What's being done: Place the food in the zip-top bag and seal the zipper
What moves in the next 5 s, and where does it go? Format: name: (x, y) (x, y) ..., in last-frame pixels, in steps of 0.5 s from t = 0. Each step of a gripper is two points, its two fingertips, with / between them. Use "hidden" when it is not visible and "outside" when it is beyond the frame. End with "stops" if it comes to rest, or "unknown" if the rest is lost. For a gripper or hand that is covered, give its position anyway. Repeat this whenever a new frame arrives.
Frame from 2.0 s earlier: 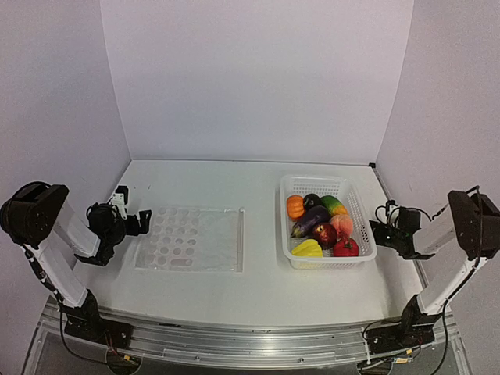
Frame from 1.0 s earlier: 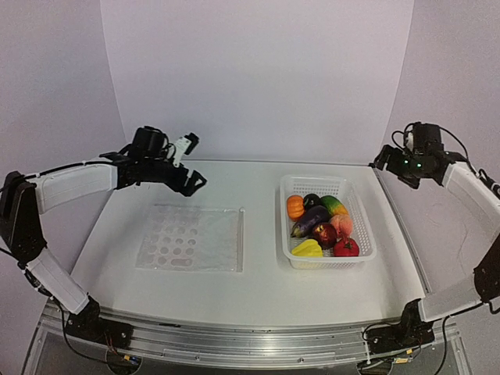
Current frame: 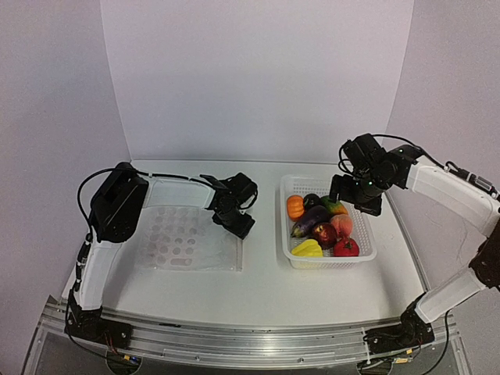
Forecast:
clear zip-top bag: (191, 237) (190, 234) (203, 199) (206, 192) (207, 191) (215, 185) (215, 181) (216, 179) stops
robot's left gripper: (229, 224)/(245, 233) (235, 231)/(235, 231) (231, 176)/(231, 176) (226, 164)/(226, 164) (229, 163)/(229, 163) (216, 155)/(216, 155) (210, 150)/(210, 150) (217, 152)/(217, 152) (221, 150)/(221, 150) stops
robot's right gripper: (330, 199)/(360, 209) (331, 204)/(361, 213) (256, 180)/(284, 188) (223, 182)/(242, 192) (226, 174)/(242, 184) (255, 188)/(255, 188) (233, 174)/(245, 178) (292, 145)/(320, 156) (289, 198)/(311, 198) (287, 205)/(308, 205) (290, 208)/(304, 206)

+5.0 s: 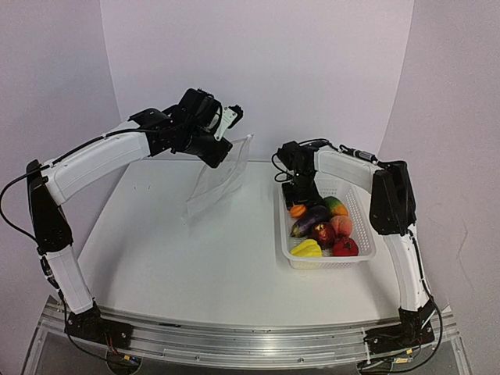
clear zip-top bag: (219, 177) (219, 177) (224, 175) (226, 179) (229, 180) (226, 179) stops
small orange pumpkin: (298, 207) (298, 186) (264, 133) (238, 151) (236, 175) (220, 206) (217, 211) stops
purple eggplant: (310, 221) (309, 220) (309, 220) (309, 220) (309, 220) (309, 220) (309, 220) (309, 220) (307, 220) (310, 197) (295, 156)
dark red apple: (323, 234) (322, 234) (322, 234) (322, 234) (322, 234) (322, 234) (322, 234) (322, 234) (322, 234) (317, 230) (311, 225)
dark mangosteen with green stem: (314, 202) (311, 202) (310, 202) (310, 202) (310, 202) (310, 202) (310, 202) (310, 202) hidden hidden (299, 204)
robot's left gripper: (222, 150)/(222, 150) (223, 151)/(223, 151) (228, 144)/(228, 144) (229, 145)/(229, 145) (243, 146)/(243, 146) (228, 144)/(228, 144) stops
robot's right gripper: (290, 208)/(304, 206) (294, 184)/(309, 182) (247, 132)/(258, 143) (236, 146)/(244, 159) (230, 162)/(244, 173) (227, 147)/(255, 158) (322, 162)/(352, 176) (305, 202)/(329, 210) (300, 213)/(323, 221) (301, 211)/(317, 217) (299, 117)/(319, 126)

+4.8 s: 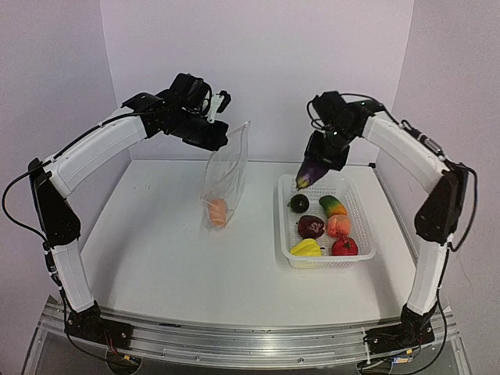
clear zip-top bag: (225, 177) (220, 180) (218, 184) (218, 186) (222, 181) (225, 179) (220, 173) stops
purple eggplant: (314, 168) (258, 131) (227, 126) (226, 156) (224, 179) (228, 196) stops
dark red apple: (311, 227) (312, 222) (313, 220) (313, 220) (313, 220) (313, 220) (313, 220) (313, 220) (312, 217) (280, 169) (232, 128)
robot's left gripper: (224, 143)/(224, 143) (222, 144)/(222, 144) (218, 143)/(218, 143) (217, 144)/(217, 144) (223, 139)/(223, 139) (218, 137)/(218, 137) (212, 130)/(212, 130) stops
robot's right gripper: (307, 159)/(325, 167) (228, 101)/(248, 104) (222, 105)/(243, 104) (217, 154)/(238, 149) (214, 172)/(239, 162) (211, 145)/(244, 138) (299, 161)/(328, 160) (300, 224)/(317, 206) (307, 229)/(317, 217) (292, 173)/(307, 167) (212, 117)/(228, 128)

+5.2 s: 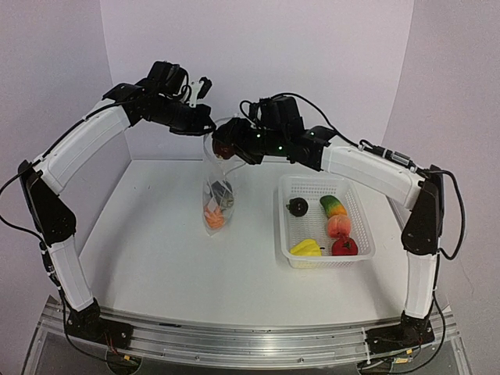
purple eggplant: (222, 197) (220, 194) (226, 195) (232, 198) (230, 196) (233, 197) (229, 196) stops
dark red apple: (225, 144) (230, 159) (218, 204) stops
dark mangosteen with green stem: (298, 206) (298, 206) (298, 206) (298, 206) (298, 206) (297, 206) (304, 203) (253, 131) (214, 150) (219, 168) (217, 196)
robot's right gripper: (216, 136)/(231, 148) (215, 150)/(241, 161) (218, 141)/(250, 146) (297, 142)/(324, 149) (289, 197)/(313, 201) (290, 203)/(308, 207) (299, 202)/(311, 204) (256, 117)/(269, 122) (210, 157)/(224, 160) (206, 147)/(236, 147) (256, 116)/(288, 117)

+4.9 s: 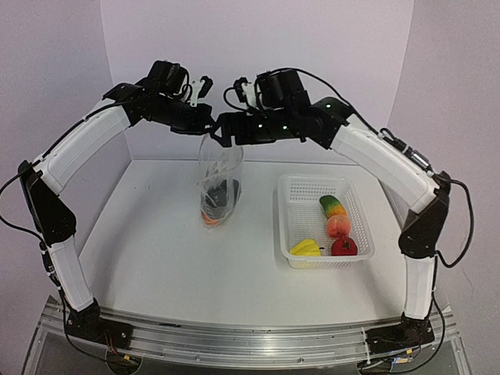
green and orange mango: (333, 207) (333, 207) (333, 206) (332, 206) (330, 204) (323, 150) (246, 108) (220, 146) (215, 164) (214, 179) (213, 182)
robot's right gripper: (214, 133)/(245, 131) (310, 164)/(341, 164) (317, 208)/(340, 195) (322, 212)/(341, 203) (323, 218)/(335, 213) (315, 152)/(332, 152) (225, 113)/(240, 121) (205, 150)/(221, 156) (207, 170)/(236, 173) (207, 140)/(240, 140) (297, 134)/(329, 141)

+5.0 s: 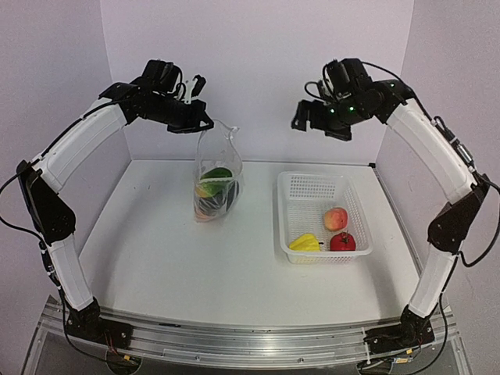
green and orange mango: (213, 182) (211, 184) (210, 184) (210, 184) (210, 184) (211, 185) (210, 186) (205, 188) stops
pink peach: (335, 219) (335, 219) (335, 219) (330, 203) (270, 154) (222, 140) (215, 163) (226, 182) stops
robot's right gripper: (291, 126)/(322, 133) (317, 205)/(346, 202) (325, 218)/(347, 216) (323, 215)/(344, 214) (256, 125)/(278, 132) (205, 150)/(224, 157) (203, 150)/(230, 151) (206, 149)/(236, 147) (277, 137)/(311, 144) (295, 228)/(326, 225) (296, 248)/(325, 244)

